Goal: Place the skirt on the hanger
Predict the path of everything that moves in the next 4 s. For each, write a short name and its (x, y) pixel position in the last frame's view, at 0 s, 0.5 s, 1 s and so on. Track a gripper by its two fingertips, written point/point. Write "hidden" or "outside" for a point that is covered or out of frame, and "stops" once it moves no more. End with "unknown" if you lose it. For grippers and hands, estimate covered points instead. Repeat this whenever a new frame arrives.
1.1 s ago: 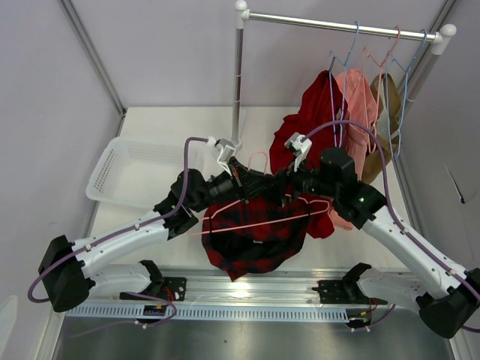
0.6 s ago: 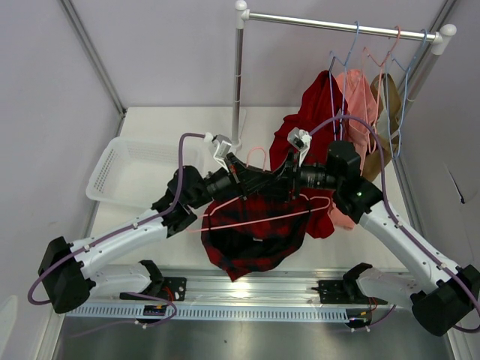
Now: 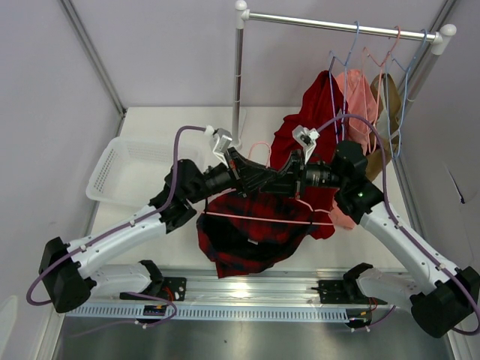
red and black plaid skirt: (253, 230) (256, 225) (261, 196) (265, 159) (269, 152) (272, 148) (276, 150) stops
pink wire hanger: (264, 196) (270, 188) (286, 145) (296, 91) (294, 76) (291, 69) (288, 74) (287, 80) (287, 80)
robot's left gripper: (276, 170)/(276, 170) (265, 133)/(278, 142) (219, 116)/(238, 126) (167, 111)/(186, 118) (164, 117)/(184, 124) (164, 117)/(184, 125) (166, 119)/(187, 126) (172, 124)/(195, 131) (181, 135)/(206, 141)
robot's right gripper: (260, 188)/(260, 188) (268, 180)/(268, 180) (286, 129)/(286, 129) (296, 72)/(296, 72) (294, 54)/(294, 54) (291, 44)/(291, 44) (286, 58)/(286, 58) (279, 65)/(309, 67) (303, 126)/(330, 132)

